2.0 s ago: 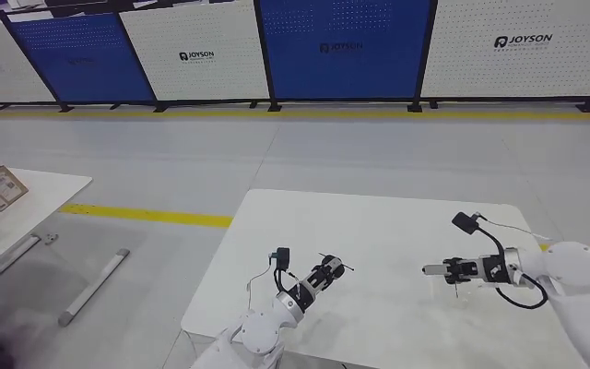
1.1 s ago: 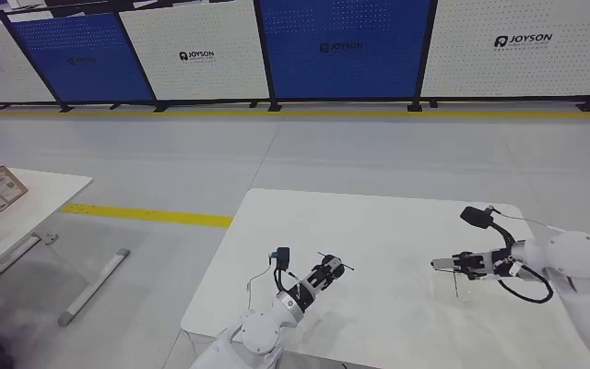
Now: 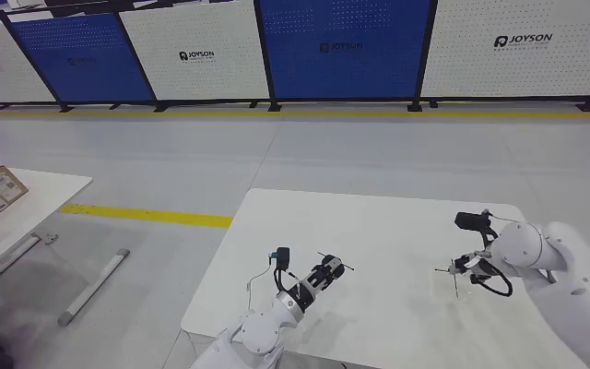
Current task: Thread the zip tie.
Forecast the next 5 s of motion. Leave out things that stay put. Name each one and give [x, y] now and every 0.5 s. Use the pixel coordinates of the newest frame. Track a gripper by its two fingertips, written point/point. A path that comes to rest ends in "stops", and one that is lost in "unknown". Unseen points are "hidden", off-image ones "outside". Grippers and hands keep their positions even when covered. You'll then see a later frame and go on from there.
robot's right gripper: [447, 271]/[473, 275] [446, 277]/[465, 280] [445, 279]/[462, 282] [445, 279]/[463, 283] [446, 279]/[461, 282] [453, 281]/[453, 281] [454, 279]/[454, 279] [454, 282]/[456, 282] stops

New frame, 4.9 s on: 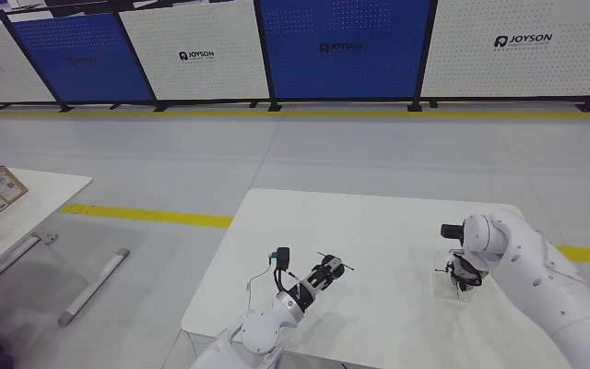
black zip tie: [456, 283] [457, 283] [458, 279] [457, 266] [456, 253] [448, 253] [426, 257] [402, 263] [405, 257] [407, 253] [416, 250]
robot's right gripper: [451, 284]/[460, 285] [456, 284]/[457, 284] [456, 280]/[456, 280] [456, 271]/[457, 271] [453, 255]/[453, 255] [448, 252]/[449, 253] [411, 261]/[411, 261] [395, 264]/[395, 264] [401, 253]/[401, 253] stops

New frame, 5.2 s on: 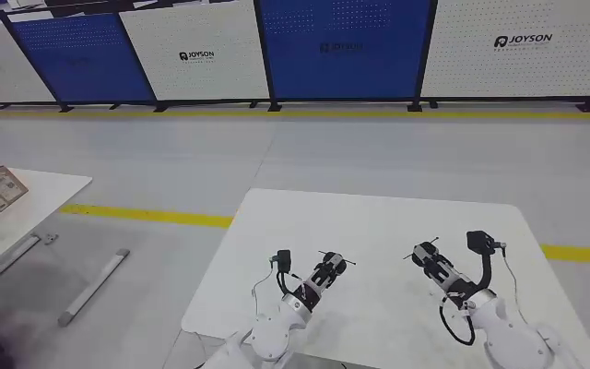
black zip tie: [421, 248] [428, 247] [425, 253] [411, 260] [398, 264] [394, 263] [391, 263] [382, 265] stops
robot's right gripper: [414, 247]/[414, 247] [421, 245]/[421, 245] [419, 249]/[420, 250] [410, 254]/[410, 254] [394, 261]/[394, 262] [387, 260]/[387, 260] [382, 262]/[382, 262] [379, 259]/[379, 259] stops

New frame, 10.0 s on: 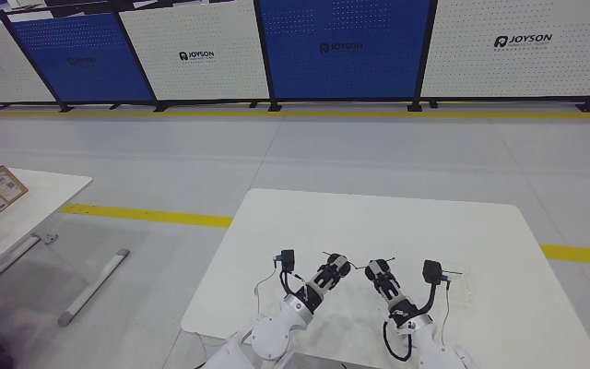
robot's left gripper: [346, 255]/[346, 255] [344, 261]/[349, 252] [350, 264]/[355, 259] [351, 262]/[354, 259] [354, 263]/[354, 262] [356, 264]/[356, 264] [357, 263]/[357, 263] [354, 260]/[354, 259] stops

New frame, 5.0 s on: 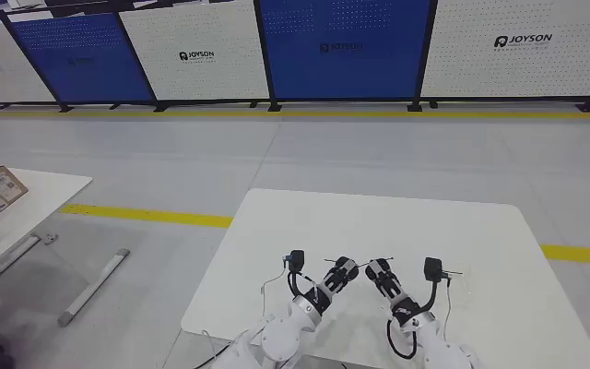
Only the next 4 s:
black zip tie: [374, 261] [373, 261] [375, 262] [377, 262] [376, 262] [373, 262] [369, 255] [365, 247] [362, 240]
robot's left gripper: [355, 259]/[355, 259] [357, 259]/[357, 259] [355, 260]/[356, 259] [350, 259]/[353, 255] [351, 258]/[352, 258] [354, 259]/[354, 259] [349, 254]/[349, 254] [346, 251]/[346, 251] [340, 245]/[340, 245]
robot's right gripper: [370, 261]/[370, 261] [369, 261]/[369, 261] [371, 261]/[371, 261] [373, 261]/[373, 261] [372, 261]/[373, 261] [369, 262]/[369, 262] [371, 259]/[380, 273] [375, 263]/[387, 280] [366, 270]/[399, 279]

